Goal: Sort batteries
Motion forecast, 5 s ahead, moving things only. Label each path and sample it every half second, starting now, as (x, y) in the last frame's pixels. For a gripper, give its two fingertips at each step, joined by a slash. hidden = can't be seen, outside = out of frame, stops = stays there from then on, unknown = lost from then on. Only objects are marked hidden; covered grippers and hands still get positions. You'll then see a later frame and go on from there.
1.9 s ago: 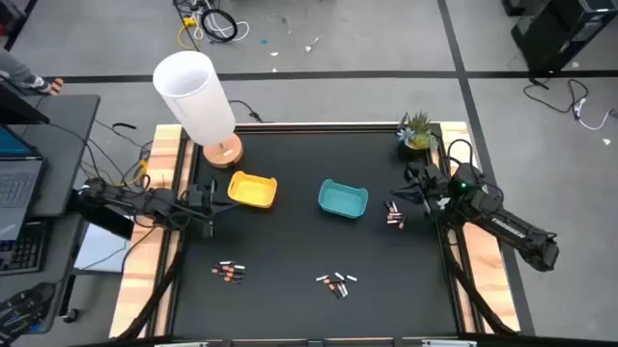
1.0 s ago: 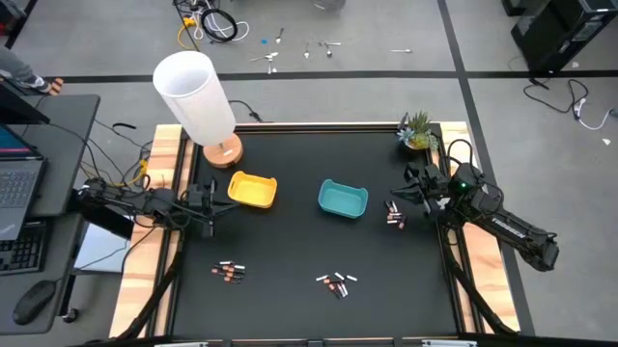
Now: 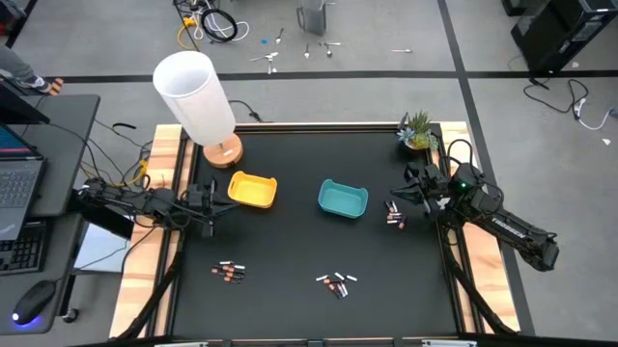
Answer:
gray cutlery holder: (313, 16) (306, 43) (302, 52) stops
left gripper: (239, 202)/(239, 204) (239, 202)/(239, 204) (238, 201)/(238, 203) (239, 200)/(239, 202) (239, 200)/(239, 202) (239, 200)/(239, 202) (240, 202)/(240, 205) (238, 189)/(238, 193) (240, 187)/(242, 197) (247, 197)/(247, 206) (250, 200)/(250, 209)
right gripper: (390, 191)/(390, 193) (390, 190)/(390, 192) (392, 182)/(392, 185) (399, 171)/(399, 174) (401, 172)/(401, 175) (402, 172)/(403, 176) (387, 166)/(387, 177) (382, 188)/(383, 201) (380, 195)/(382, 210) (385, 198)/(387, 212) (386, 203)/(390, 218)

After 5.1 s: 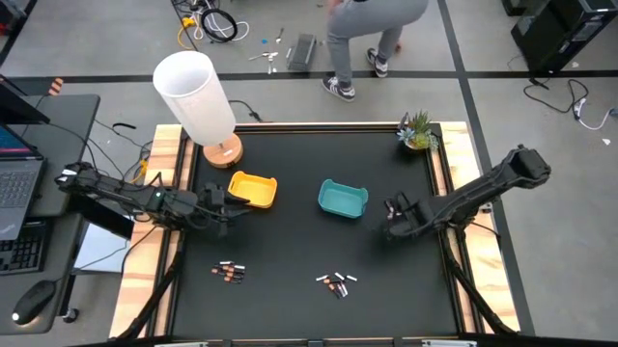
white battery: (351, 279) (351, 279) (352, 278) (352, 276) (356, 265) (359, 254) hidden hidden hidden hidden hidden
right gripper: (386, 204)/(390, 219) (388, 214)/(398, 218) (391, 222)/(404, 217) (394, 221)/(406, 218) (396, 221)/(406, 218) (398, 222)/(406, 218) (380, 215)/(387, 214) (358, 207)/(363, 210) (334, 199)/(338, 205) (302, 193)/(305, 199) (270, 188)/(271, 193)

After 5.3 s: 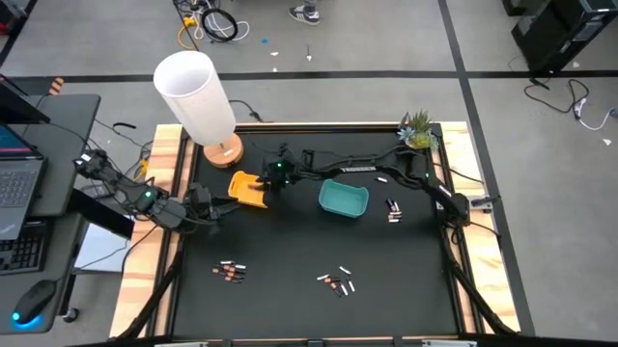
white battery: (381, 179) (385, 169) (386, 162) hidden (391, 144) hidden hidden hidden (394, 131) stops
white battery: (239, 267) (239, 267) (239, 267) (239, 267) (239, 267) (239, 267) (239, 267) hidden hidden (242, 264) (249, 248)
black and copper battery: (235, 276) (235, 276) (235, 276) (235, 276) (235, 276) (235, 276) (235, 276) hidden hidden (238, 271) (245, 258)
black and copper battery: (233, 280) (233, 280) (233, 280) (233, 280) (233, 280) (233, 280) (233, 280) hidden hidden hidden (230, 258)
left gripper: (238, 199)/(240, 205) (242, 206)/(242, 214) (246, 210)/(246, 220) (250, 210)/(250, 219) (251, 212)/(251, 222) (250, 212)/(250, 222) (247, 221)/(247, 230) (241, 244)/(244, 253) (232, 254)/(243, 264) (224, 255)/(239, 265) (225, 254)/(235, 260)
right gripper: (250, 184)/(251, 189) (297, 180)/(300, 190) (349, 172)/(354, 181) (368, 148)/(377, 156) (379, 141)/(390, 147) (381, 143)/(393, 147) (369, 148)/(380, 154) (347, 175)/(356, 184) (335, 195)/(343, 207) (331, 193)/(337, 206) (330, 194)/(337, 207)

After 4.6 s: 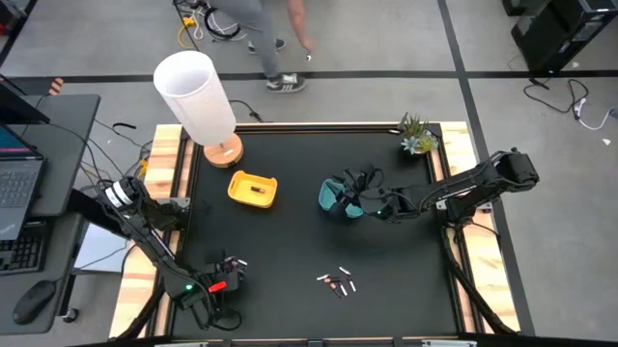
white battery: (242, 262) (251, 245) (258, 227) (265, 213) (266, 210) hidden hidden hidden hidden hidden hidden
black and copper battery: (238, 271) (246, 254) (255, 238) (261, 224) (265, 218) hidden hidden hidden hidden hidden hidden
left gripper: (224, 254)/(238, 264) (225, 254)/(235, 259) (233, 226)/(241, 232) (245, 199)/(251, 206) (258, 191)/(261, 197) (265, 194)/(267, 200) (268, 195)/(269, 200) (270, 194)/(271, 199) (276, 185)/(276, 189) stops
right gripper: (330, 193)/(337, 206) (330, 195)/(337, 207) (328, 191)/(331, 204) (328, 189)/(327, 200) (339, 188)/(342, 200) (359, 155)/(367, 163) (375, 136)/(387, 140) (384, 131)/(398, 135) stops

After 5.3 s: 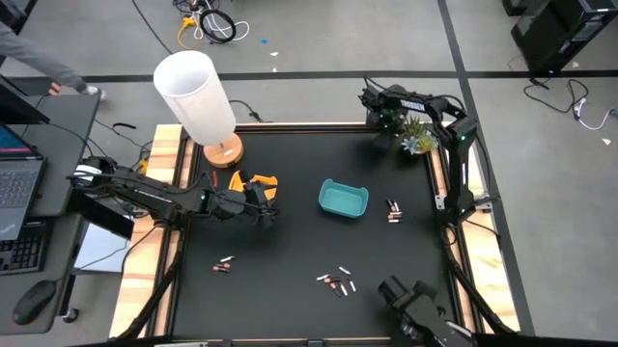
white battery: hidden (385, 147) (376, 157) (371, 160) (372, 161) hidden hidden hidden (345, 195) stops
left gripper: (277, 186)/(277, 190) (276, 186)/(276, 190) (276, 187)/(276, 191) (276, 188)/(276, 192) (276, 188)/(276, 192) (276, 189)/(276, 193) (276, 189)/(276, 193) (276, 196)/(276, 202) (278, 213)/(278, 224) (295, 231)/(294, 242) (316, 259)/(313, 270)
right gripper: (389, 130)/(395, 136) (381, 144)/(387, 148) (373, 154)/(379, 157) (368, 158)/(374, 161) (369, 159)/(375, 162) (358, 163)/(364, 166) (349, 180)/(354, 184) (339, 192)/(343, 199) (332, 200)/(334, 212) (337, 234)/(338, 245) (356, 238)/(355, 249)

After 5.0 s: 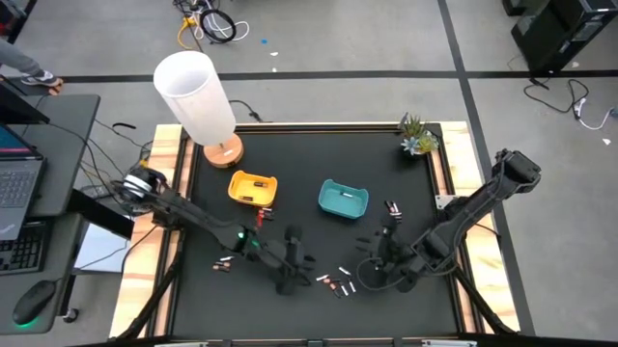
white battery: (322, 278) (322, 278) (322, 278) (321, 276) (323, 262) (330, 231) (334, 207) (334, 197) (329, 195) stops
left gripper: (316, 259)/(313, 270) (322, 269)/(318, 281) (326, 275)/(321, 286) (324, 275)/(320, 282) (324, 262)/(322, 267) (332, 229)/(329, 235) (337, 205)/(334, 213) (337, 207)/(333, 220) (333, 245)/(327, 255) (332, 236)/(328, 242) (326, 231)/(323, 237)

